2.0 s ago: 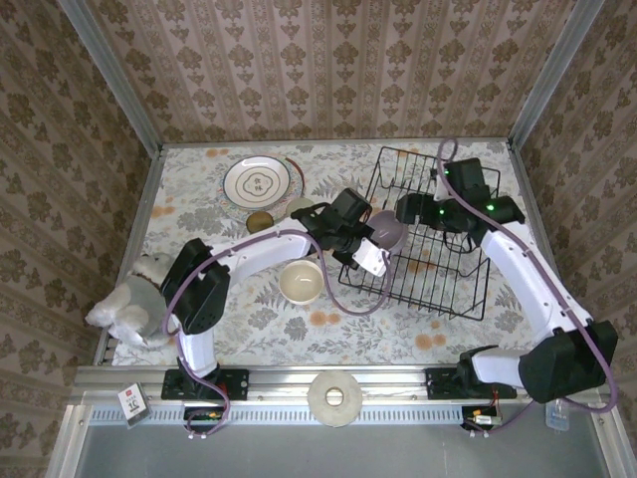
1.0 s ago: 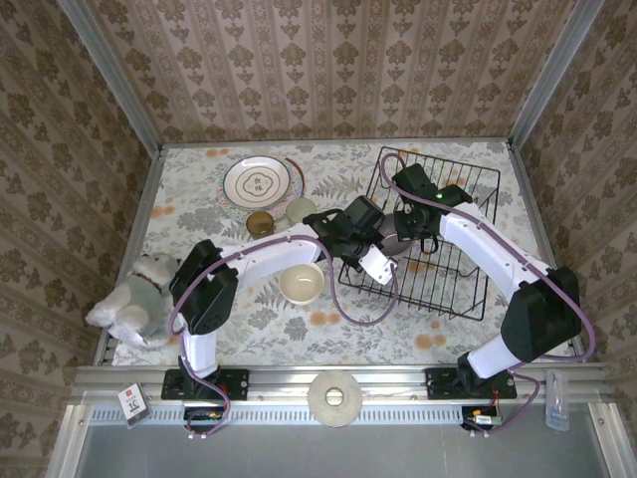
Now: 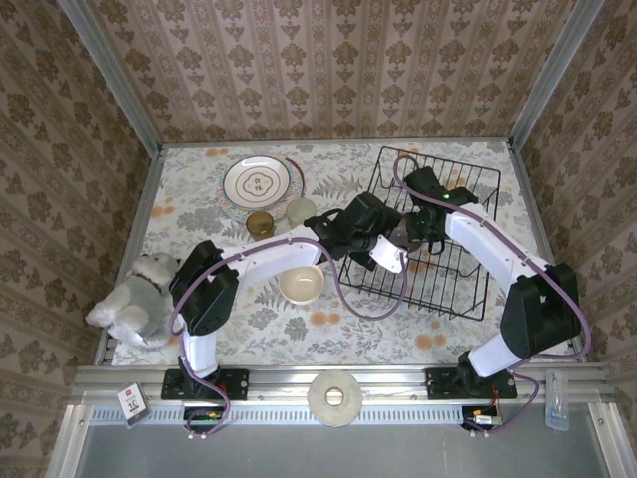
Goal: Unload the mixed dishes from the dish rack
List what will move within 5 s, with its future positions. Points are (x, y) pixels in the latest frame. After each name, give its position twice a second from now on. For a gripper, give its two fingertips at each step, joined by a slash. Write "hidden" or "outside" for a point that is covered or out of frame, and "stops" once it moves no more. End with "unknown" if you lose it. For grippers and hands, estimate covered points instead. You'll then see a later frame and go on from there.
purple bowl: (401, 234) (405, 228) (410, 223) (414, 217) (384, 210) (354, 203) (326, 215) (302, 257) (298, 271) stops
robot's left gripper: (399, 224)/(381, 255) (389, 178)/(399, 220) (368, 182)/(397, 204) (381, 206)/(401, 216) (392, 213)/(392, 213) (357, 208)/(359, 209) (282, 212)/(284, 212) (276, 261)/(278, 261) (279, 268)/(281, 268) (280, 273)/(283, 273) (280, 273)/(282, 274)
robot's right gripper: (423, 232)/(426, 232) (447, 221)/(449, 221) (444, 220)/(446, 221) (437, 220)/(439, 221) (431, 221)/(433, 222) (400, 210)/(438, 214) (379, 226)/(413, 223) (354, 241)/(383, 230) (339, 253)/(367, 237) stops

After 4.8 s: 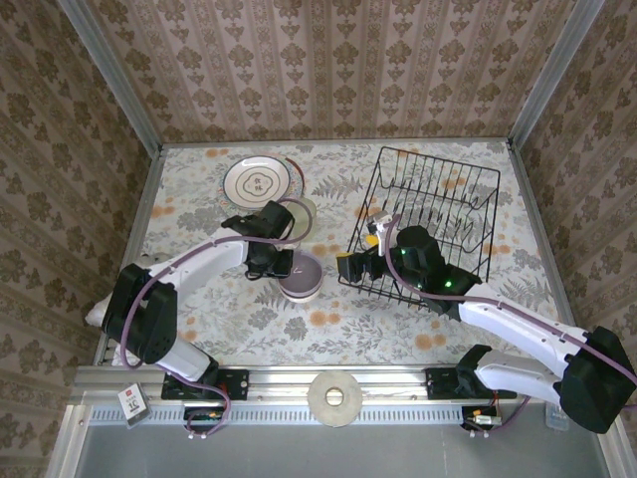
black wire dish rack: (423, 232) (423, 232) (423, 232) (423, 232) (423, 232) (423, 232) (424, 212) (419, 199) stops
robot's left gripper: (281, 273)/(283, 273) (283, 273)/(285, 273) (279, 274)/(296, 276) (262, 259)/(297, 265) (242, 249)/(278, 256) (241, 249)/(275, 260) (239, 249)/(273, 260) (240, 248)/(274, 258) (245, 232)/(279, 240) (239, 218)/(276, 223) (196, 229)/(234, 222)
robot's right gripper: (338, 256)/(365, 239) (338, 256)/(365, 240) (338, 255)/(366, 239) (340, 251)/(371, 236) (355, 214)/(385, 216) (354, 206)/(369, 207) (357, 194)/(360, 194) (343, 178)/(361, 177) (360, 141)/(399, 141) (443, 192)/(486, 201) (464, 224)/(504, 238)

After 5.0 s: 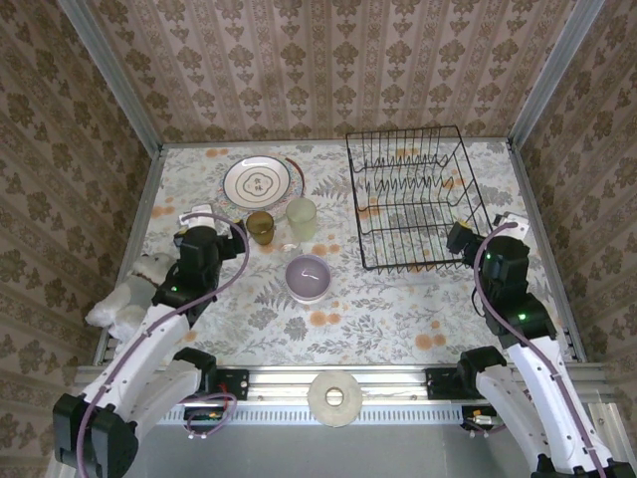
robot's left gripper: (195, 229)/(233, 222) (171, 233)/(208, 223) (180, 233)/(216, 228) (181, 231)/(216, 227) (182, 230)/(217, 226) stops
robot's right gripper: (464, 224)/(504, 238) (452, 222)/(490, 234) (446, 217)/(483, 228) (441, 218)/(477, 227) (436, 219)/(473, 224) (430, 218)/(466, 219) (427, 209)/(463, 209) stops

